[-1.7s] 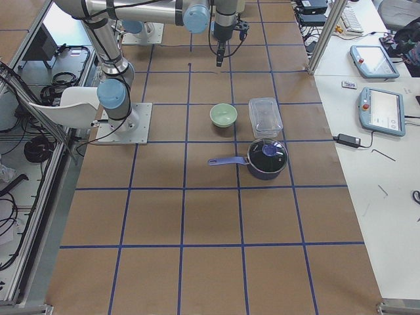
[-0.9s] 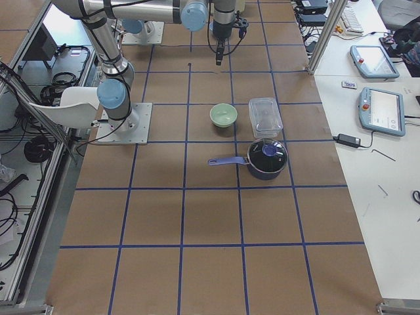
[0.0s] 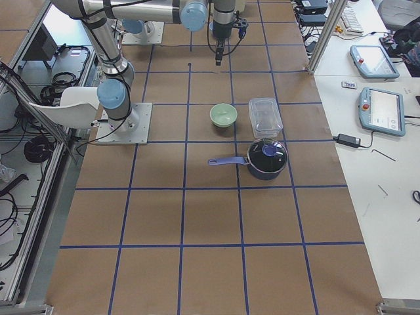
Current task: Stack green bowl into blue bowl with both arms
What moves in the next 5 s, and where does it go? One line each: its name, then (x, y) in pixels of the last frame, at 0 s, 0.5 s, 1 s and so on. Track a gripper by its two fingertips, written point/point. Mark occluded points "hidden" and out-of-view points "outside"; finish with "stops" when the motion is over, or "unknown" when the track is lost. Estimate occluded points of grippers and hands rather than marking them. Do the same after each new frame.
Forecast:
robot's left gripper: outside outside outside outside outside outside outside outside/(220, 5) (217, 13)/(218, 19) (216, 22)/(217, 26) (219, 25)/(219, 25)
robot's right gripper: (220, 52)/(218, 65) (219, 52)/(218, 65) (219, 52)/(218, 65) (219, 52)/(218, 65) (219, 53)/(218, 66) (219, 54)/(218, 66) (219, 54)/(218, 66) (220, 55)/(218, 68) (228, 67)/(226, 79) (235, 84)/(233, 96) (235, 90)/(237, 102)

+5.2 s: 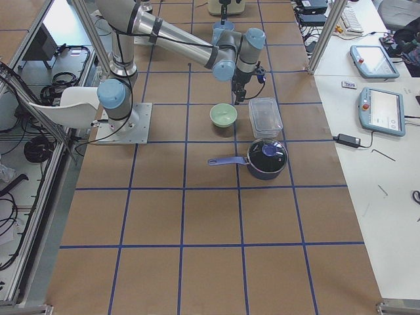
green bowl: (223, 116) (223, 116) (224, 116) (226, 117) (227, 113) (228, 95) (229, 77) (228, 64) (225, 60) stops
blue bowl: (223, 29) (223, 43) (223, 54) hidden hidden hidden hidden (224, 66) stops
robot's left gripper: (222, 26)/(223, 26) (226, 40)/(226, 40) (221, 54)/(222, 54) (220, 58)/(220, 59) (224, 52)/(226, 56) (232, 24)/(234, 30) outside/(231, 2) outside stops
robot's right gripper: (233, 94)/(236, 106) (228, 100)/(230, 112) (224, 101)/(226, 113) (223, 106)/(224, 113) (227, 107)/(227, 108) (237, 90)/(237, 90) (234, 70)/(234, 70) (233, 56)/(233, 57) (230, 54)/(229, 55) (227, 54)/(227, 54) (231, 51)/(228, 56)

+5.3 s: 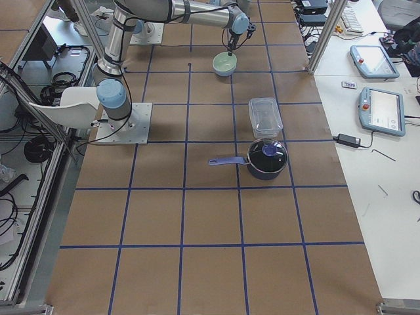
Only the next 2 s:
robot's right gripper: (238, 49)/(234, 58) (254, 53)/(250, 65) (253, 50)/(251, 63) (239, 54)/(237, 67) (233, 52)/(231, 65)

